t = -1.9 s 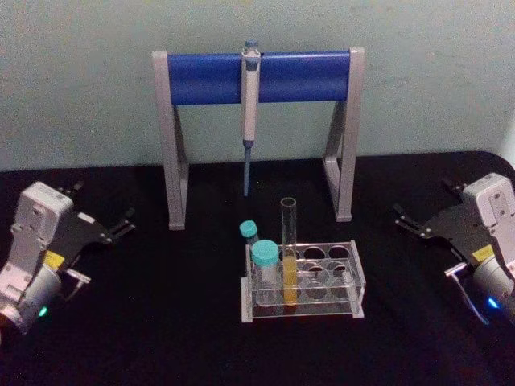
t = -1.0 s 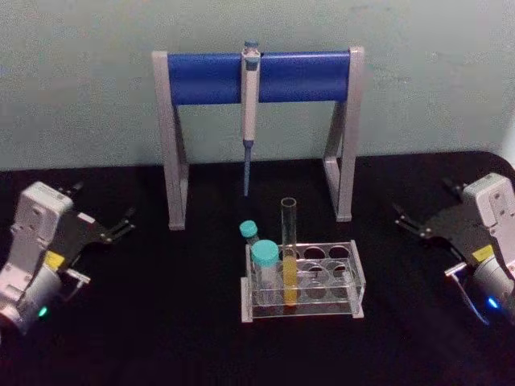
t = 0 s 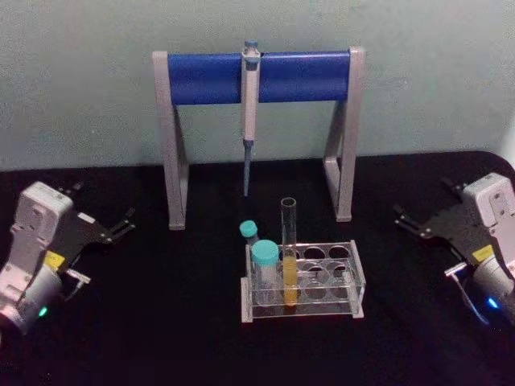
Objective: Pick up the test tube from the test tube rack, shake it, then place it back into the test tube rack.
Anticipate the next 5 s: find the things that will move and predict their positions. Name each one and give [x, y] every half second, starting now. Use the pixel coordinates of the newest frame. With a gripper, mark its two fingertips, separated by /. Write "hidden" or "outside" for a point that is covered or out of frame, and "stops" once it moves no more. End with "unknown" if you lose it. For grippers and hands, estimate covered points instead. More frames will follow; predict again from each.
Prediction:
robot's right gripper: [400, 206]/[445, 181] [396, 214]/[441, 188] [358, 238]/[401, 210] [314, 256]/[354, 225] [283, 251]/[320, 219] [270, 244]/[306, 213] [269, 244]/[305, 213] [274, 238]/[298, 217] [284, 231]/[292, 224] stops

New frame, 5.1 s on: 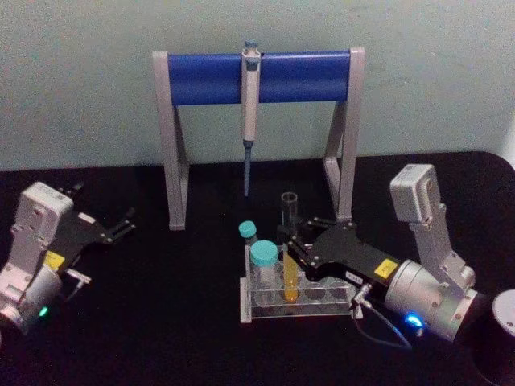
glass test tube with yellow liquid: [291, 246] [301, 207] [314, 159] [318, 158] [342, 173] [308, 199] [304, 175] [303, 188] [301, 202] [300, 216] [302, 185]
robot's right gripper: [283, 227]/[292, 220] [294, 193]/[303, 184] [310, 139]/[320, 132] [310, 136]/[320, 130] [339, 151]/[349, 145] [306, 177]/[315, 170] [301, 154]/[311, 148] [319, 151]/[329, 145] [331, 166]/[341, 160] [297, 195]/[306, 188] [297, 165]/[306, 158]

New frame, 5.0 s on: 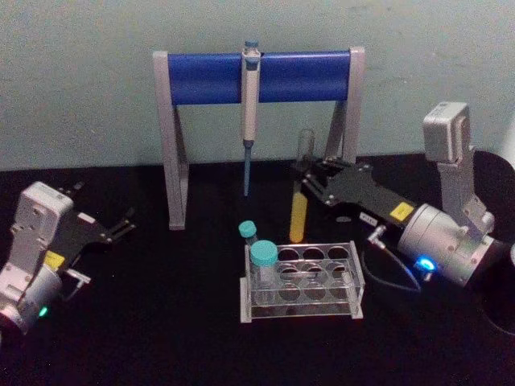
glass test tube with yellow liquid: [302, 185] [319, 177] [326, 178] [336, 191] [338, 201] [333, 187] [328, 173] [327, 170] [320, 174] [312, 189] [304, 207]
robot's right gripper: [297, 165]/[306, 158] [317, 157]/[326, 150] [320, 156]/[329, 149] [340, 168]/[350, 161] [320, 191]/[329, 183] [297, 167]/[305, 160] [321, 150]/[331, 143] [323, 150]/[333, 143] [318, 152]/[327, 145] [302, 173]/[310, 166] [293, 199]/[300, 190]

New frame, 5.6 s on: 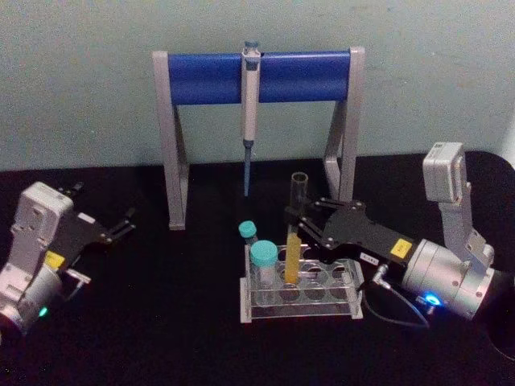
glass test tube with yellow liquid: [295, 228] [294, 238] [291, 248] stops
robot's right gripper: [291, 208]/[298, 199] [291, 217]/[298, 209] [286, 228]/[294, 221] [284, 233]/[291, 225] [283, 234]/[292, 225] [274, 241]/[298, 217] [271, 246]/[303, 213] [274, 233]/[307, 199] [327, 161]/[371, 131] [373, 190]/[422, 173] [376, 233]/[424, 220]

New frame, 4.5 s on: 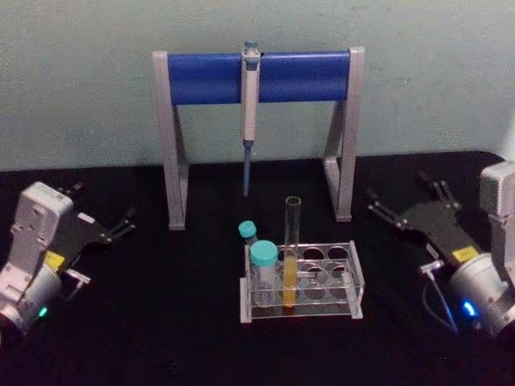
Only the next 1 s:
robot's right gripper: [373, 190]/[422, 173] [376, 233]/[424, 220] [374, 252]/[421, 240]

